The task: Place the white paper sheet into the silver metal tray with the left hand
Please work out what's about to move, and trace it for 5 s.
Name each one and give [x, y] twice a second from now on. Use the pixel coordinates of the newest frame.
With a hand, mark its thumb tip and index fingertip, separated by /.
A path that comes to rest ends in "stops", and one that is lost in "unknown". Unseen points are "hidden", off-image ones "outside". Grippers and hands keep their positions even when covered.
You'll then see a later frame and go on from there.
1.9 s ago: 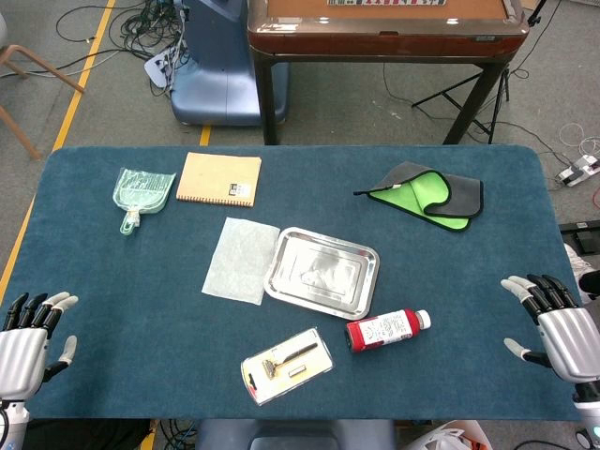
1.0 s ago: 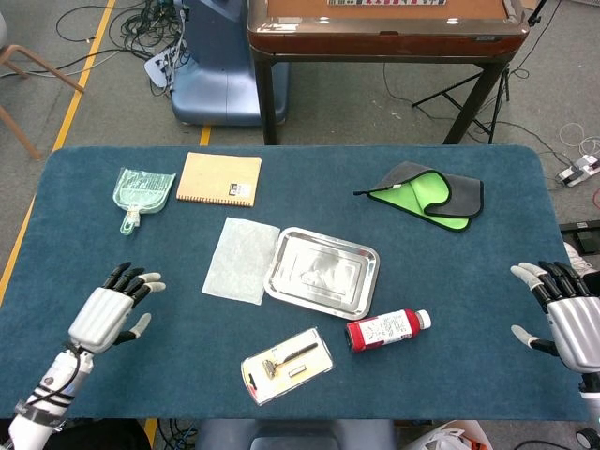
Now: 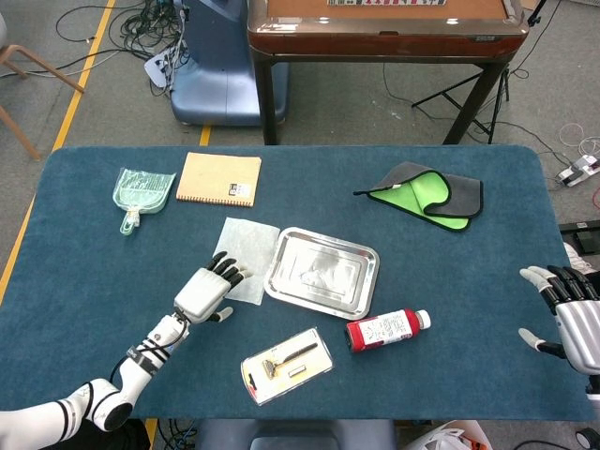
white paper sheet: [242, 261] [242, 261] [242, 261] [242, 261] [242, 261] [243, 258] [246, 249] [247, 244] [245, 247] [245, 246] [271, 250]
left robot hand: [232, 309]/[251, 273] [237, 306]/[254, 271] [232, 302]/[249, 267] [232, 300]/[247, 265] [229, 299]/[242, 265] [231, 297]/[241, 262] [232, 288]/[241, 257] [232, 277]/[241, 256] [235, 273]/[243, 257] [240, 262]/[243, 252] [264, 262]/[266, 247]
right robot hand: [519, 330]/[520, 271] [523, 332]/[525, 273] [525, 332]/[527, 273] [526, 333]/[529, 274] [525, 333]/[527, 274] [527, 333]/[530, 274] stops

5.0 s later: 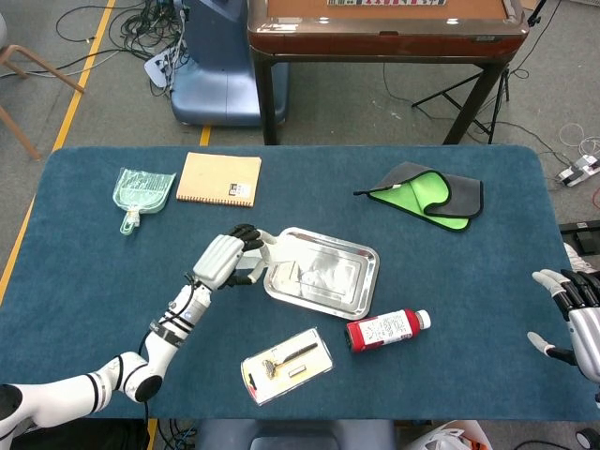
white paper sheet: [271, 250] [297, 267] [307, 276] [303, 273] [305, 273] [315, 278] [325, 282] stops
left robot hand: [264, 262]/[266, 247] [283, 279]/[286, 265] [284, 286]/[290, 271] [271, 274]/[277, 261] [275, 271]/[283, 258] [283, 272]/[292, 259] [286, 264]/[296, 251] [284, 282]/[293, 265] [286, 301]/[295, 283] [290, 312]/[298, 296] [290, 311]/[297, 296]

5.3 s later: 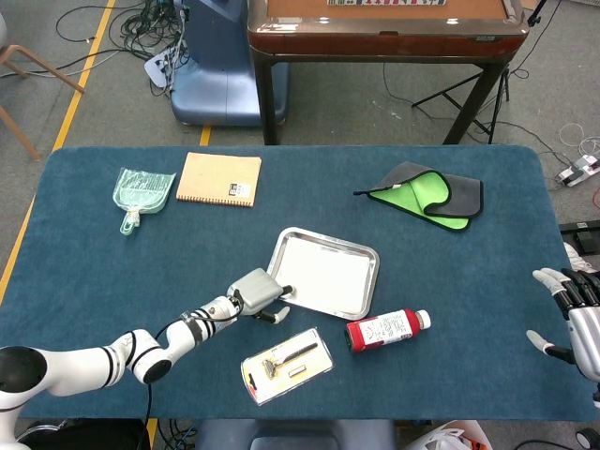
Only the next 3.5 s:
left robot hand: [289, 307]/[294, 292] [286, 301]/[292, 285] [284, 301]/[290, 284] [284, 299]/[291, 280] [273, 289]/[282, 266] [211, 266]/[217, 234] [152, 283]/[150, 245] [125, 307]/[121, 267]
right robot hand: [527, 331]/[533, 273] [528, 332]/[534, 273] [528, 331]/[533, 272] [527, 331]/[533, 272] [527, 331]/[533, 272] [522, 330]/[525, 271] [517, 326]/[516, 265] [506, 325]/[502, 265]

